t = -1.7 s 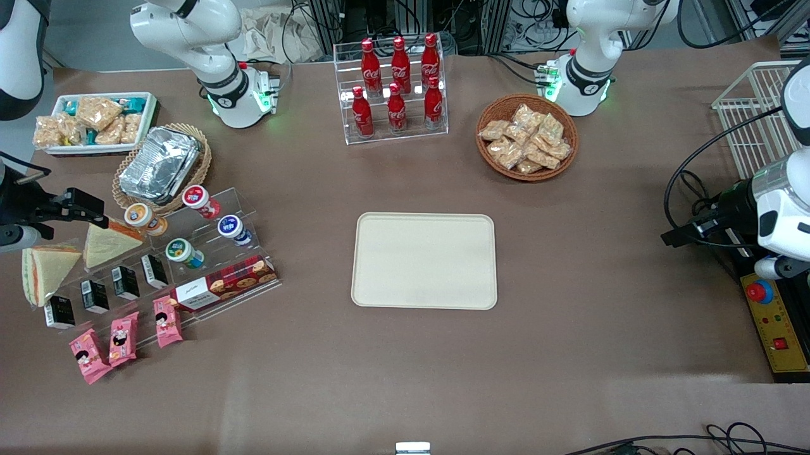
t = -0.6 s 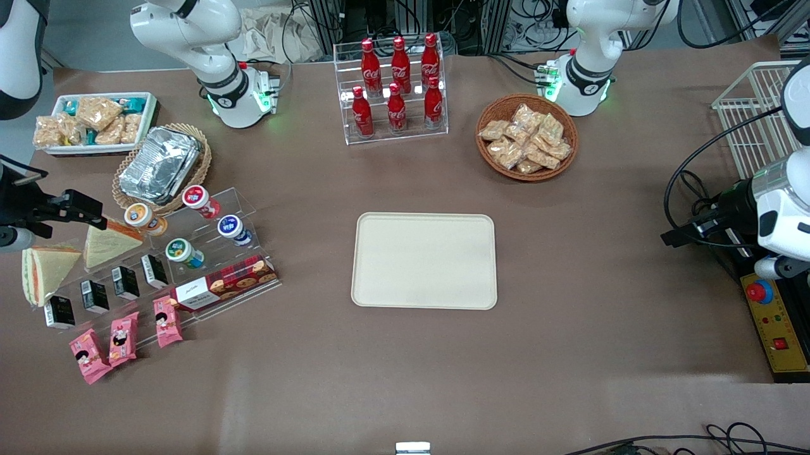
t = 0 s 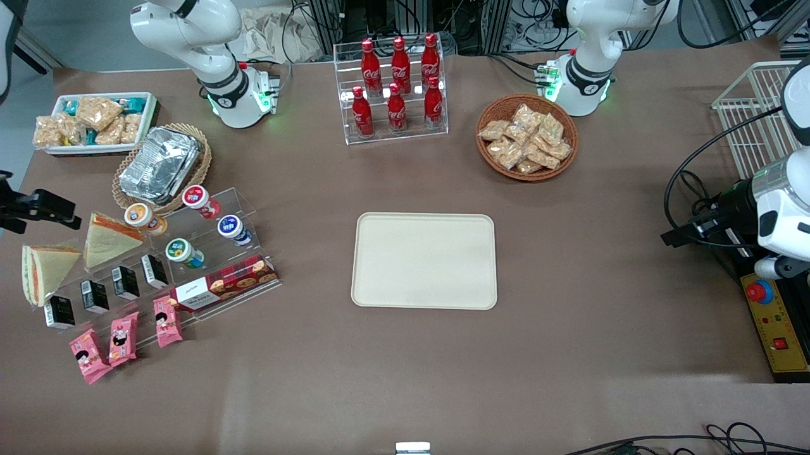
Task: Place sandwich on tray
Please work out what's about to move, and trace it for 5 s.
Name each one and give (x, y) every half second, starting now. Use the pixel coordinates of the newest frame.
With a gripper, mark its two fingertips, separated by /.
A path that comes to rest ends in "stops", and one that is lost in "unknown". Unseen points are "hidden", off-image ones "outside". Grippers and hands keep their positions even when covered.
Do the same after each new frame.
wrapped triangular sandwich: (47, 272) (47, 272) (47, 272) (47, 272) (47, 272) (48, 272) (48, 272) (36, 270) (17, 268) (85, 276) (167, 278)
left gripper: (80, 227)/(76, 216) (47, 234)/(45, 224) (14, 240)/(13, 232) (32, 254)/(33, 246) (49, 263)/(53, 256) (62, 263)/(66, 256) (61, 263)/(64, 257) (45, 260)/(48, 253) (19, 256)/(22, 248) (80, 261)/(88, 251) (155, 261)/(167, 250)

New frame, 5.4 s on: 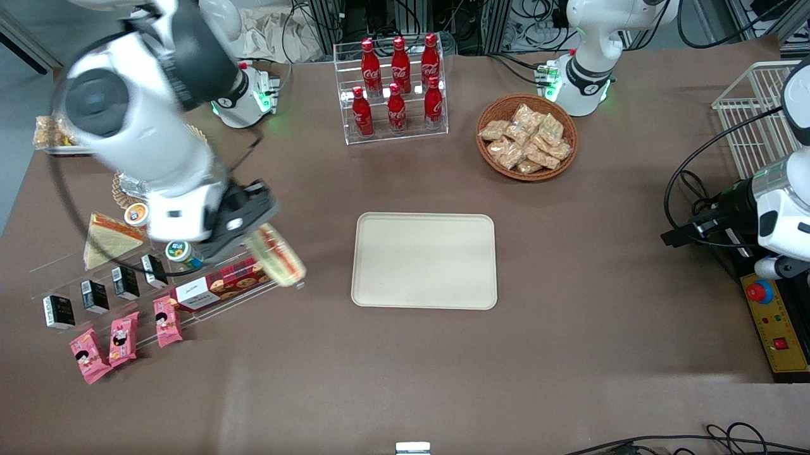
wrapped triangular sandwich: (275, 255) (341, 245) (380, 256) (409, 266) (411, 274) (409, 281) stops
left gripper: (257, 245)/(270, 235) (326, 241)/(335, 231) (372, 255)/(380, 246) (408, 268)/(414, 259) (413, 277)/(418, 268) (413, 285)/(418, 276) (411, 287)/(420, 274) (407, 286)/(418, 271) (397, 282)/(409, 267) (330, 269)/(346, 254) (232, 239)/(251, 225)

